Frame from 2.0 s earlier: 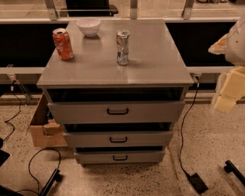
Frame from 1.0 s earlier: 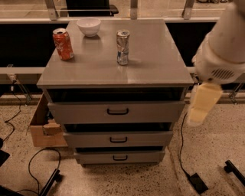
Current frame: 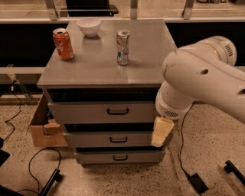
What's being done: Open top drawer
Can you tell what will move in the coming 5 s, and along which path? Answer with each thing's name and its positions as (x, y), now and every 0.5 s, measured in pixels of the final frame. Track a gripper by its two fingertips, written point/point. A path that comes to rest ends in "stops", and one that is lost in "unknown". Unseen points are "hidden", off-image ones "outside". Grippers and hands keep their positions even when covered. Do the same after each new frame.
gray drawer with black handle: (116, 105) (116, 105) (116, 105) (116, 105) (116, 105) (116, 105) (116, 105) (116, 106) (116, 111) (116, 114) (116, 111)
robot gripper with yellow fingers: (156, 145)/(161, 92) (146, 147)/(150, 97) (142, 148)/(147, 100) (145, 148)/(147, 102) (149, 145)/(149, 101) (154, 140)/(153, 99) (157, 136)/(156, 96) (160, 129)/(158, 101) (163, 128)/(161, 110) (165, 131)/(163, 115) (163, 135)/(162, 108)

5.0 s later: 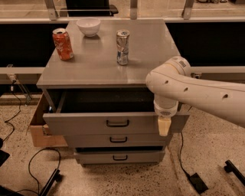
gray drawer with black handle: (116, 111) (116, 111) (116, 111) (116, 114) (116, 122) (116, 127) (116, 122) (116, 122) (116, 121) (116, 124) (116, 134)
robot gripper with yellow fingers: (163, 135)/(162, 108) (163, 139)/(162, 104) (162, 143)/(162, 105) (159, 144)/(160, 113) (155, 144)/(156, 131) (155, 152)/(156, 128) (154, 152)/(155, 126) (155, 157)/(156, 122) (156, 162)/(157, 119) (155, 169)/(157, 135) (154, 167)/(155, 155)

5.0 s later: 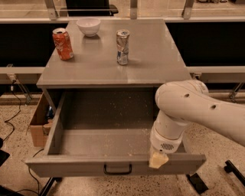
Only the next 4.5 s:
gray drawer with black handle: (116, 134) (116, 138) (116, 142) (117, 147) (117, 151) stops
robot gripper with yellow fingers: (154, 167)/(155, 155) (155, 174)/(154, 159) (157, 181)/(156, 171) (159, 188)/(157, 177) (159, 191)/(157, 175) (161, 192)/(158, 169) (162, 192)/(158, 163) (185, 173)/(171, 125) (201, 138)/(181, 89) (211, 114)/(188, 66)

